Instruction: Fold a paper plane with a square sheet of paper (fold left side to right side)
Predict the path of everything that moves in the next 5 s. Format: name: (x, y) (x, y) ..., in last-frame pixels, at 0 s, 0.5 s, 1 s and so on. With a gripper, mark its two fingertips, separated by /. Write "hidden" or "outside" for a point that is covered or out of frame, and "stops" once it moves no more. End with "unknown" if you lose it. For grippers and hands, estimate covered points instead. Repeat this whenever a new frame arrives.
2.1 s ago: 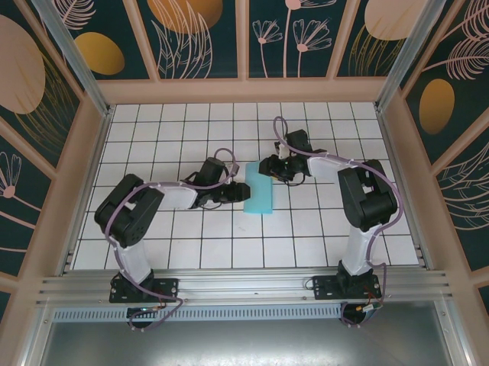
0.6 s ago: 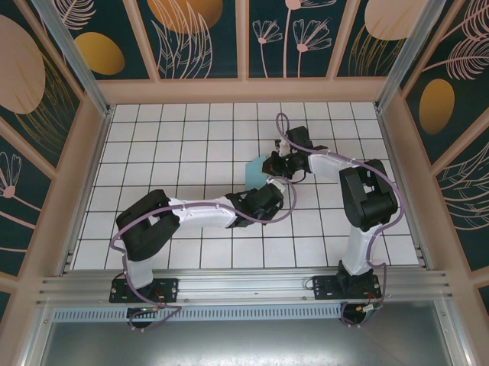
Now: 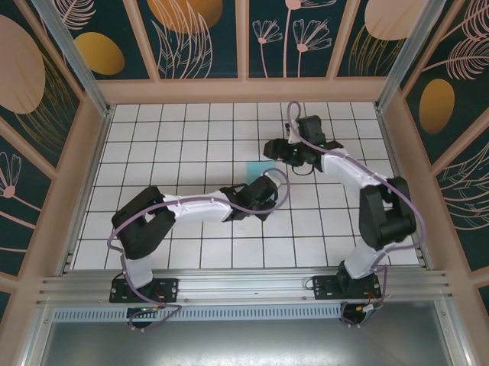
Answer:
robot's left gripper: (265, 201)/(265, 201) (260, 197)/(260, 197) (254, 196)/(255, 197) (251, 194)/(251, 194) stops
robot's right gripper: (265, 152)/(279, 156) (277, 188)/(281, 189) (269, 204)/(269, 204) (270, 208)/(270, 208) (270, 208)/(270, 208) (270, 208)/(270, 208) (270, 208)/(270, 208) (270, 208)/(270, 208) (270, 208)/(270, 208) (270, 208)/(270, 208) (270, 198)/(270, 198)

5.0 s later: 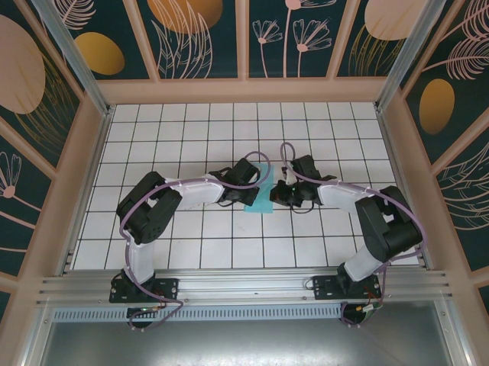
robot's left gripper: (249, 194)/(250, 194) (250, 194)/(250, 194) (250, 194)/(250, 194) (248, 193)/(252, 195) (246, 189)/(254, 192) (250, 197)/(255, 197) (253, 204)/(257, 204) (251, 203)/(255, 203) stops
robot's right gripper: (270, 199)/(270, 199) (263, 186)/(263, 186) (260, 187)/(260, 188) (261, 189)/(261, 189) (261, 189)/(261, 190) (261, 189)/(261, 190) (261, 189)/(261, 190) (261, 190)/(261, 190) (261, 186)/(261, 186) (254, 195)/(254, 195) (255, 197)/(255, 197)

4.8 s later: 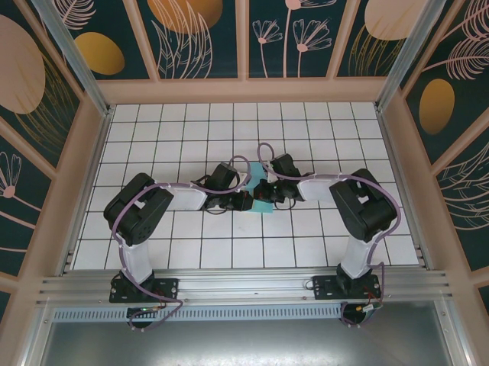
robot's right gripper: (254, 196)/(254, 196) (256, 197)/(256, 197) (266, 190)/(266, 191) (280, 180)/(280, 180) (258, 189)/(258, 189) (260, 193)/(260, 193) stops

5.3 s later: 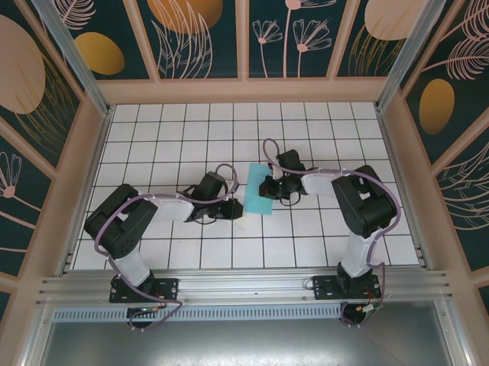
light blue paper: (260, 188) (260, 188) (260, 188) (259, 188) (261, 183) (258, 171) (255, 156) (251, 142) (248, 140) (240, 165) (232, 178)
robot's left gripper: (241, 212)/(243, 212) (241, 192)/(250, 192) (250, 189)/(250, 189) (245, 188)/(245, 188) (234, 183)/(245, 183) (226, 159)/(238, 160) (240, 148)/(245, 151) (242, 148)/(243, 149) (240, 151)/(240, 151) (236, 174)/(236, 174) (234, 185)/(234, 185)
robot's right gripper: (260, 194)/(260, 194) (270, 172)/(281, 175) (272, 183)/(284, 187) (260, 189)/(269, 192) (259, 183)/(259, 183) (267, 144)/(267, 143) (254, 145)/(254, 145) (255, 145)/(255, 145) (266, 140)/(273, 139) (307, 145)/(332, 153) (313, 149)/(338, 158)

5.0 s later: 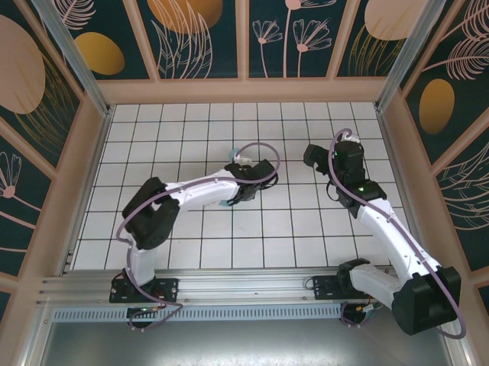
light blue paper: (232, 178) (247, 181) stops
robot's left gripper: (233, 185)/(234, 185) (252, 185)/(257, 185) (242, 172)/(263, 169) (223, 177)/(238, 171) (229, 182)/(242, 176) (233, 182)/(246, 175) (234, 183)/(244, 178) (238, 182)/(240, 181) stops
robot's right gripper: (312, 149)/(338, 158) (312, 153)/(338, 163) (295, 163)/(313, 168) (258, 157)/(268, 161) (250, 156)/(259, 160) (250, 159)/(260, 163) (250, 159)/(260, 163) (251, 159)/(262, 162) (251, 182)/(268, 175) (241, 210)/(255, 196) (241, 199)/(245, 194)

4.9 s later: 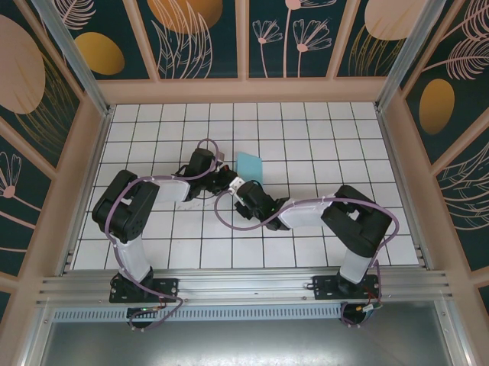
robot's left gripper: (240, 181)/(240, 180) (235, 182)/(242, 178) (231, 164)/(236, 161) (239, 170)/(243, 168) (239, 173)/(243, 172) (239, 173)/(242, 172) (239, 173)/(243, 172) (239, 173)/(243, 172) (239, 173)/(243, 172) (239, 173)/(243, 172) (239, 159)/(244, 157)
robot's right gripper: (240, 200)/(247, 193) (241, 195)/(241, 195) (242, 198)/(242, 198) (240, 200)/(240, 200) (243, 195)/(243, 195) (247, 191)/(247, 191) (247, 193)/(247, 193) stops

